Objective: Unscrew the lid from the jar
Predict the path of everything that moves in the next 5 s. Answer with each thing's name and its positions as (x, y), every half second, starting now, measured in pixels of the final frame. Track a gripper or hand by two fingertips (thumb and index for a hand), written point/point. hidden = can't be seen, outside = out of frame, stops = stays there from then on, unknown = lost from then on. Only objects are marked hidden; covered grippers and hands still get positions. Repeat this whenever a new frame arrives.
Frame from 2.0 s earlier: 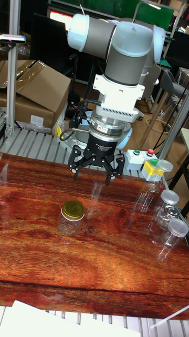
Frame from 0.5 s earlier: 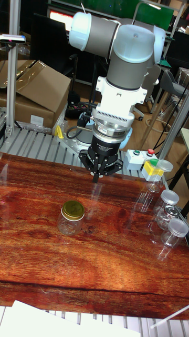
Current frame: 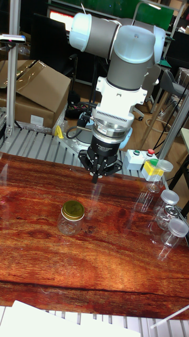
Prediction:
black two-finger gripper: (93, 182)/(95, 183) (92, 184)/(97, 185) (91, 186)/(100, 187) (91, 188)/(102, 189) (91, 187)/(103, 188) (91, 186)/(103, 188) (85, 190)/(100, 191) (75, 196)/(94, 196) (66, 203)/(87, 202) (66, 205)/(87, 203) (62, 206)/(85, 205)

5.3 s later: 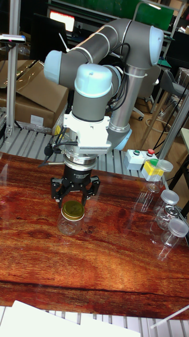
black two-finger gripper: (60, 208)/(83, 206) (61, 209)/(85, 207) (62, 210)/(87, 207) (62, 211)/(87, 208) (62, 212)/(87, 210) (62, 213)/(86, 210) (61, 213)/(86, 211) (61, 213)/(85, 212) (61, 214)/(85, 212) (62, 214)/(85, 213) (63, 216)/(85, 212)

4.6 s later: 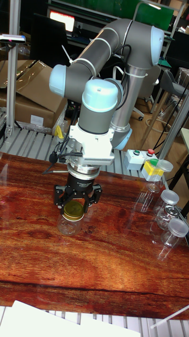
gold metal lid: (73, 211) (73, 211) (73, 212) (73, 213) stops
clear glass jar: (70, 222) (70, 223) (70, 224) (70, 224) (71, 226) stops
black two-finger gripper: (62, 214)/(85, 213) (63, 216)/(84, 212) (63, 218)/(83, 211) (65, 220)/(82, 210) (66, 222)/(81, 209) (64, 220)/(81, 209) (60, 216)/(82, 207) (59, 214)/(84, 208) (60, 215)/(85, 211) (61, 216)/(87, 213) (61, 216)/(87, 213)

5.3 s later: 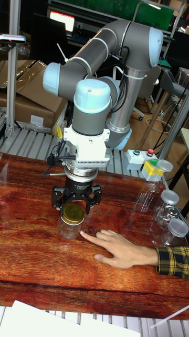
black two-finger gripper: (61, 216)/(87, 214) (62, 217)/(86, 215) (61, 218)/(85, 216) (61, 220)/(84, 216) (61, 221)/(83, 216) (61, 222)/(83, 215) (62, 223)/(83, 215) (63, 223)/(82, 214) (64, 225)/(81, 214) (64, 226)/(80, 214) (62, 223)/(82, 214)
human hand: (95, 257)/(81, 233) (95, 257)/(81, 233) (95, 257)/(81, 233) (95, 257)/(80, 233) (95, 257)/(79, 234) (90, 258)/(72, 237) (88, 259)/(68, 239) (87, 260)/(67, 239) stops

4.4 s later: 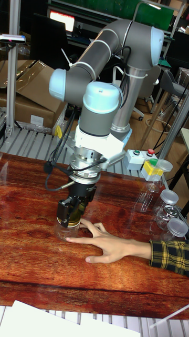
gold metal lid: (69, 216) (70, 215) (70, 214) (71, 213) (73, 211) (74, 210) (74, 211) (74, 211) (74, 211) (74, 211) (74, 212)
clear glass jar: (67, 228) (67, 227) (67, 225) (68, 224) (70, 222) (71, 222) (71, 222) (71, 222) (71, 222) (71, 222) (72, 224)
black two-finger gripper: (65, 227)/(80, 214) (63, 224)/(81, 214) (61, 221)/(83, 214) (60, 218)/(85, 214) (61, 215)/(86, 214) (62, 213)/(86, 214) (61, 212)/(86, 213) (61, 211)/(86, 213) (62, 211)/(86, 213) (62, 213)/(86, 213) (63, 216)/(86, 212)
human hand: (87, 260)/(67, 239) (86, 260)/(67, 238) (86, 259)/(67, 237) (85, 259)/(67, 236) (85, 259)/(68, 234) (85, 258)/(68, 233) (86, 258)/(68, 234) (86, 258)/(68, 234) (86, 258)/(68, 234) (86, 258)/(68, 234) (85, 258)/(68, 236)

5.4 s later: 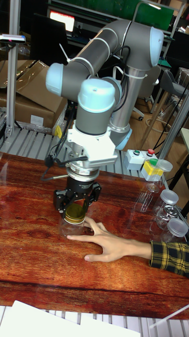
gold metal lid: (75, 213) (76, 213) (76, 213) (74, 217) (74, 220) (73, 222) (74, 222) (74, 220) (73, 219) stops
clear glass jar: (72, 224) (72, 224) (72, 225) (71, 230) (71, 231) (71, 232) (71, 232) (71, 232) stops
black two-finger gripper: (64, 218)/(86, 212) (65, 219)/(85, 210) (66, 220)/(83, 210) (68, 226)/(79, 211) (68, 228)/(77, 213) (69, 230)/(77, 213) (66, 229)/(78, 212) (63, 225)/(80, 213) (59, 221)/(82, 214) (60, 221)/(84, 216) (62, 221)/(87, 219)
human hand: (85, 258)/(68, 237) (86, 258)/(68, 236) (86, 257)/(69, 237) (86, 257)/(69, 243) (86, 257)/(69, 244) (86, 257)/(69, 245) (86, 257)/(71, 244) (81, 252)/(73, 232) (76, 246)/(75, 220) (75, 245)/(76, 218) (76, 245)/(76, 218)

